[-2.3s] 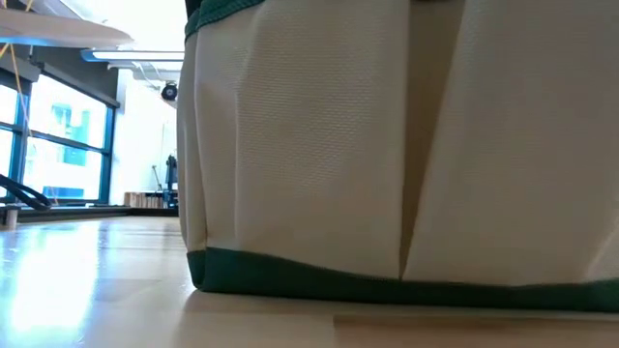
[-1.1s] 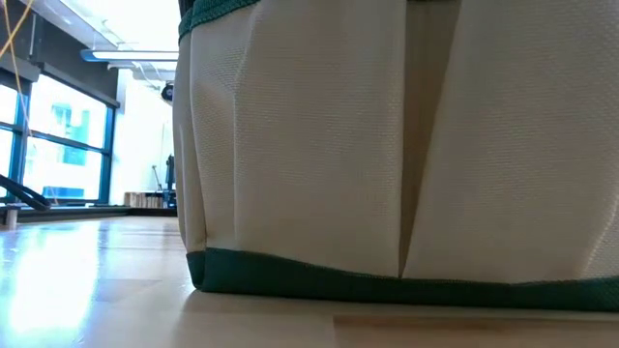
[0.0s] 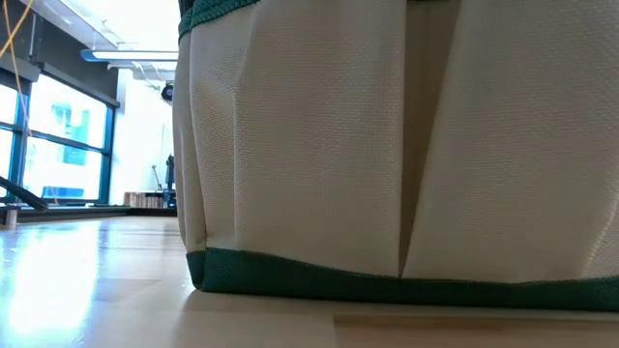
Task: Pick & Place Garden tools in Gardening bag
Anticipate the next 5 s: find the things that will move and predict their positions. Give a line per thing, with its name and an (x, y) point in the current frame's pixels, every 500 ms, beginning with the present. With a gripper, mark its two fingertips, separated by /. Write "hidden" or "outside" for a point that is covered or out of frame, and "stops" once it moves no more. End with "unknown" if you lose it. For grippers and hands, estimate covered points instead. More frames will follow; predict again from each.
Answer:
beige and green gardening bag: (445, 122) (446, 121) (445, 122) (445, 122) (445, 122) (444, 122) (444, 122) (443, 123) (438, 124) (427, 130) (426, 137)
robot's right gripper: outside outside outside/(604, 19) outside/(599, 22) (613, 11)/(596, 26) (615, 10)/(597, 26) outside/(601, 28) outside/(603, 28) outside/(603, 37) outside/(607, 60) outside/(612, 61)

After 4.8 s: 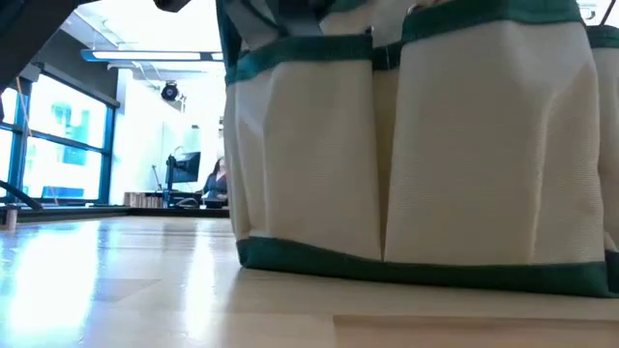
wooden-handled trowel: (263, 35) (271, 43) (273, 48) stops
robot's left gripper: outside outside outside outside outside outside outside outside outside (117, 4)/(117, 4) (119, 50)/(119, 50)
robot's right gripper: outside/(611, 62) outside/(612, 61) outside/(614, 62) outside/(598, 53) (602, 45)/(583, 52) outside outside outside outside outside (596, 15)/(595, 16)

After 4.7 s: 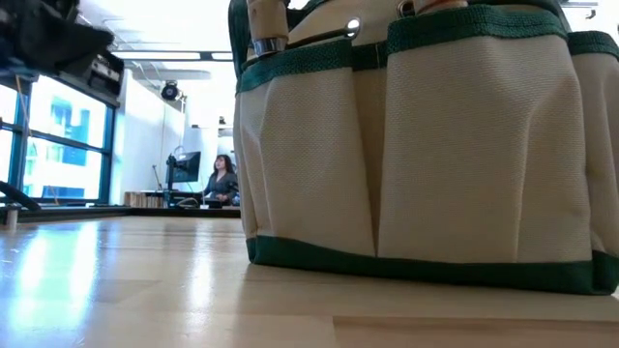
robot's left gripper: (115, 20)/(115, 20) (120, 49)/(120, 49) (128, 59)/(128, 59) stops
robot's right gripper: outside (582, 27)/(581, 27) (549, 55)/(549, 56) stops

